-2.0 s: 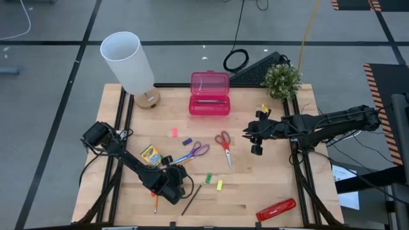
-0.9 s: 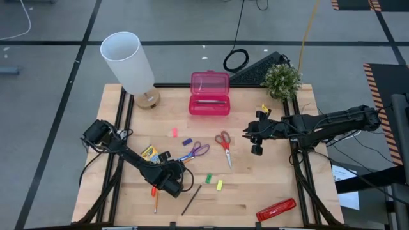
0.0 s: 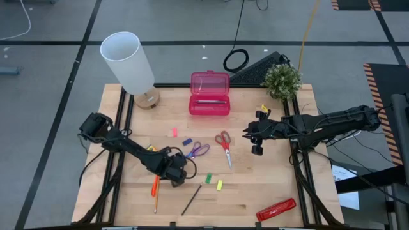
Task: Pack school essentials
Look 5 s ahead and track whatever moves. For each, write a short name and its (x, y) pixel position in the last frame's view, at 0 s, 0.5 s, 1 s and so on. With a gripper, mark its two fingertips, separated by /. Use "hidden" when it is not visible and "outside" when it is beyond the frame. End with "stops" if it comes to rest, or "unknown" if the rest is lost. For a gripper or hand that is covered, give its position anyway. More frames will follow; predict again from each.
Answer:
yellow pencil: (177, 165) (177, 165) (177, 165) (178, 165) (186, 166) (196, 160) (204, 138) (207, 116) (212, 98) (213, 95) (212, 101)
robot's left gripper: (177, 164)/(179, 169) (177, 164)/(179, 168) (179, 165)/(179, 166) (180, 166)/(180, 167) (186, 169)/(186, 170) (194, 161)/(194, 162) (201, 139)/(202, 140) (204, 116)/(204, 117) (210, 96)/(210, 97) (215, 91)/(215, 92) (212, 100)/(212, 101)

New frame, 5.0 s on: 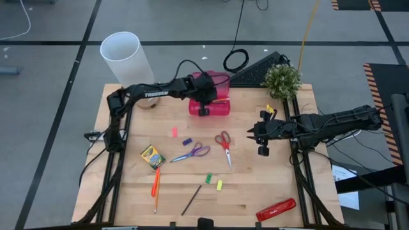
robot's left gripper: (212, 100)/(212, 101) (209, 107)/(209, 108) (207, 108)/(207, 110) (207, 102)/(208, 106) (204, 107)/(204, 111) (201, 124)/(201, 128) (190, 122)/(190, 126) (182, 120)/(183, 124) (185, 124)/(186, 128) stops
robot's right gripper: (247, 137)/(248, 132) (247, 137)/(248, 132) (247, 137)/(248, 132) (247, 137)/(248, 132) (241, 141)/(242, 137) (230, 151)/(230, 146) (216, 162)/(215, 157) (201, 179)/(200, 175) (197, 192)/(194, 187) stops

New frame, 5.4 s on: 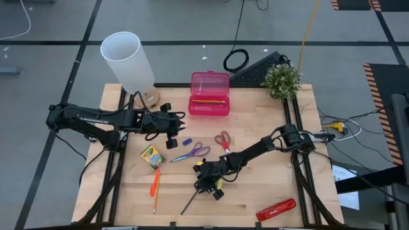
dark pencil: (191, 200) (190, 199) (190, 196) (192, 188) (194, 180) (197, 169) (202, 137) (204, 106) (203, 97) (205, 99) (207, 102)
robot's right gripper: (199, 192)/(196, 188) (198, 190)/(197, 190) (198, 191)/(197, 190) (197, 188)/(196, 188) (200, 178)/(199, 177) (207, 163)/(207, 162) (214, 134)/(214, 133) (216, 105)/(216, 104) (213, 97)/(213, 96) (212, 99)/(212, 99) (213, 103)/(213, 102)

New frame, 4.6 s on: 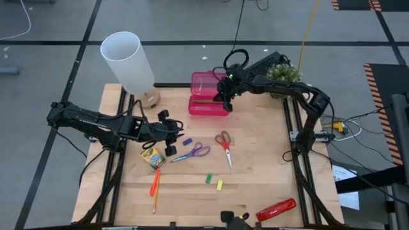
robot's left gripper: (184, 130)/(185, 134) (184, 130)/(185, 134) (184, 130)/(185, 134) (185, 130)/(185, 134) (185, 130)/(185, 134) (182, 137)/(182, 142) (172, 160)/(172, 164) (164, 180)/(163, 184) (159, 189)/(157, 192) (160, 195)/(157, 198) (159, 196)/(155, 199)
robot's right gripper: (213, 100)/(213, 100) (213, 103)/(213, 102) (213, 103)/(213, 102) (214, 106)/(214, 105) (214, 107)/(214, 103) (215, 117)/(215, 112) (223, 130)/(223, 124) (229, 131)/(229, 125) stops

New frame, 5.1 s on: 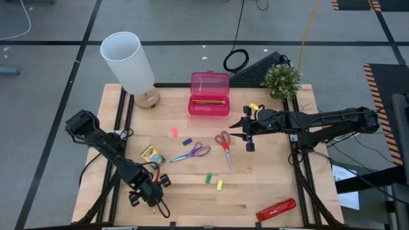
yellow pencil: (157, 194) (157, 194) (155, 193) (160, 191) (162, 191) (166, 189) (172, 184) (174, 184) (174, 184) (175, 183) (179, 181)
robot's left gripper: (158, 196)/(154, 198) (158, 195)/(154, 197) (159, 191)/(155, 193) (169, 190)/(165, 191) (170, 189)/(167, 191) (171, 189)/(170, 189) (176, 186)/(175, 186) (182, 178)/(182, 178) (173, 178)/(170, 182) (171, 173)/(169, 177) (171, 175)/(171, 176)

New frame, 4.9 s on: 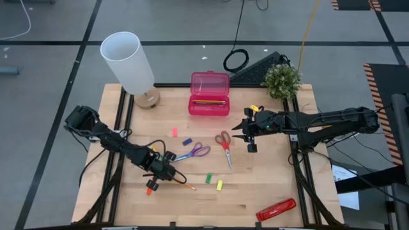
yellow pencil: (179, 181) (180, 180) (183, 180) (179, 203) (176, 215) (174, 220) (178, 215) (181, 203) (183, 192) (184, 187) (185, 187)
robot's left gripper: (170, 175)/(170, 176) (173, 174)/(172, 176) (175, 174)/(175, 174) (176, 179)/(176, 179) (173, 213)/(173, 213) (171, 224)/(171, 224) (171, 219)/(171, 219) (177, 202)/(177, 203) (180, 202)/(179, 202) (188, 190)/(188, 190) (189, 190)/(189, 190)
robot's right gripper: (232, 136)/(232, 130) (232, 135)/(231, 130) (229, 134)/(229, 129) (214, 156)/(214, 150) (215, 178)/(215, 172) (214, 175)/(214, 168) (215, 175)/(215, 168) (215, 175)/(215, 168) (209, 186)/(209, 180) (202, 192)/(202, 185) (199, 193)/(199, 186)

